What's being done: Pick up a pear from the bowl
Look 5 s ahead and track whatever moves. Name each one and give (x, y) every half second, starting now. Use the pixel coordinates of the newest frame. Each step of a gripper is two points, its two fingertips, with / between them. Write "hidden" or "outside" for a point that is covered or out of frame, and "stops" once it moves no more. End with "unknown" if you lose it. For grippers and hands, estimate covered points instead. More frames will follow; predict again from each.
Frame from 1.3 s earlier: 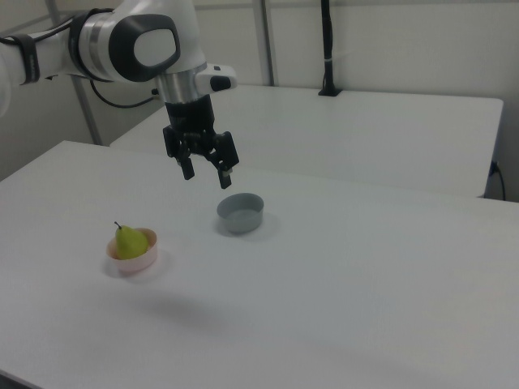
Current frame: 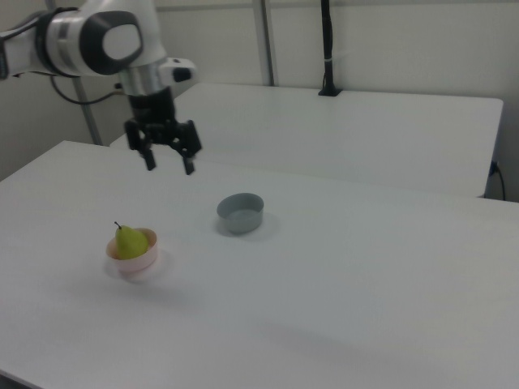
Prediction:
green pear: (131, 244) (131, 244) (131, 244) (132, 244) (132, 244) (131, 233) (127, 203) (140, 188) (184, 206) (222, 225) (229, 255)
gripper: (191, 173)/(156, 170) (135, 169)/(98, 169) (141, 204)/(106, 206) (148, 229)/(114, 231) (150, 243)/(119, 245) (145, 245)/(121, 247) (136, 208)/(111, 210) (146, 184)/(120, 184) (214, 196)/(187, 194) (238, 233)/(211, 231) (242, 259)/(216, 258)

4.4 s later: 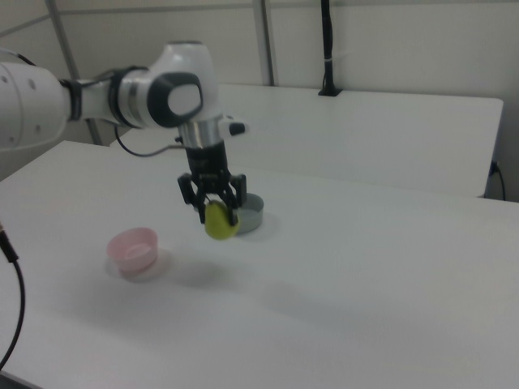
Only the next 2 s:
green pear: (221, 220) (228, 250) (229, 258) (229, 262) (229, 265)
gripper: (234, 225)/(208, 224) (241, 256)/(215, 255) (241, 268)/(215, 267) (247, 256)/(211, 255) (242, 196)/(208, 191)

